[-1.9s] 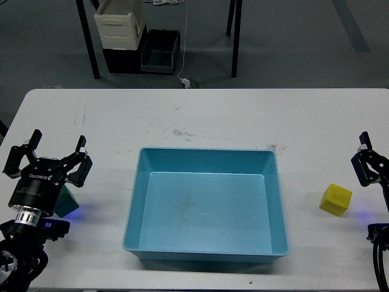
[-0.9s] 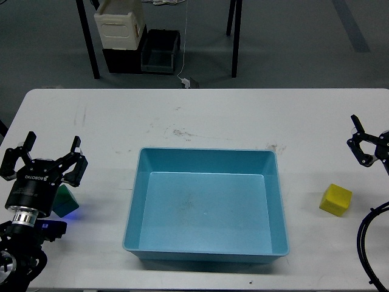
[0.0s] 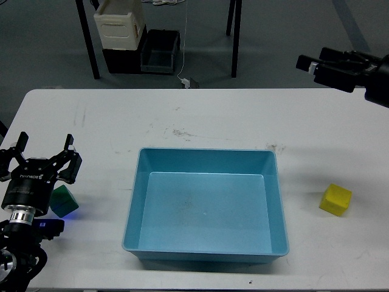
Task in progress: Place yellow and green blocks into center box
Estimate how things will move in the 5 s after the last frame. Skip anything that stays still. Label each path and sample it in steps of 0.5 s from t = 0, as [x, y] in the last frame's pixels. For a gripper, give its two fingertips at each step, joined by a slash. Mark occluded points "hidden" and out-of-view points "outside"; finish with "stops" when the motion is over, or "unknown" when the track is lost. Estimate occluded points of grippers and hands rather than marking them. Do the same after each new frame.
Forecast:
yellow block: [336, 200] [336, 200] [336, 200] [336, 200] [336, 200] [335, 190] [318, 146] [261, 121] [243, 182] [235, 191] [228, 202]
left gripper: [24, 133]/[70, 135] [21, 136]/[66, 137] [21, 136]/[66, 137] [21, 136]/[66, 137] [20, 136]/[65, 138] [19, 137]/[64, 138] [15, 138]/[61, 139] [10, 139]/[56, 139] [1, 137]/[47, 137] [0, 136]/[43, 137] [0, 135]/[41, 135]
right gripper: [298, 62]/[323, 54] [299, 138]/[320, 109] [321, 188]/[338, 156] [331, 208]/[347, 178] [328, 210]/[344, 186] [325, 200]/[341, 182] [308, 157]/[325, 138] [253, 136]/[269, 109] [238, 197]/[248, 168] [231, 204]/[241, 178] [224, 210]/[232, 179]

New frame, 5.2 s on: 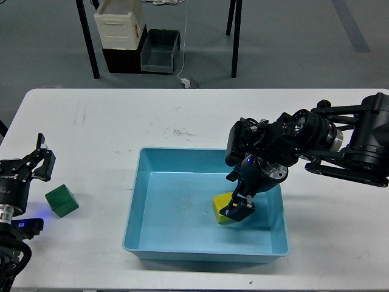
left gripper: [0, 134]/[41, 134] [0, 134]/[41, 135] outside outside outside [20, 33]/[39, 47] [65, 122]/[88, 146] [65, 168]/[83, 197] [51, 179]/[69, 207] [48, 184]/[65, 209] [54, 196]/[67, 216]
right gripper: [222, 212]/[228, 177] [194, 145]/[207, 118] [184, 47]/[203, 44] [256, 11]/[289, 3] [325, 61]/[351, 33] [378, 90]/[388, 79] [386, 107]/[388, 99] [388, 110]/[388, 102] stops

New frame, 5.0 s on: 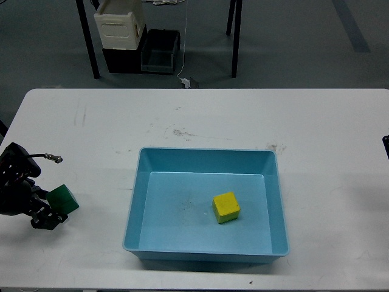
green block: [62, 201] [63, 201] [64, 179] [118, 140] [192, 168] [193, 184] [191, 196] [194, 196] stops
left gripper: [53, 196]/[66, 217] [58, 194]/[72, 209] [59, 173]/[74, 188] [111, 133]/[124, 154] [187, 156]/[194, 181] [193, 169]/[194, 193] [191, 160]/[189, 183] [167, 69]/[179, 79] [129, 0]/[161, 3] [62, 13]/[126, 25] [73, 83]/[121, 101]
right gripper: [388, 113]/[388, 105] [388, 113]/[388, 105] [388, 114]/[388, 107] [388, 118]/[388, 111] [388, 120]/[388, 112] [388, 119]/[388, 111] [386, 116]/[388, 108] [366, 106]/[388, 96] [351, 100]/[388, 91] [351, 108]/[388, 105] [356, 131]/[388, 129]

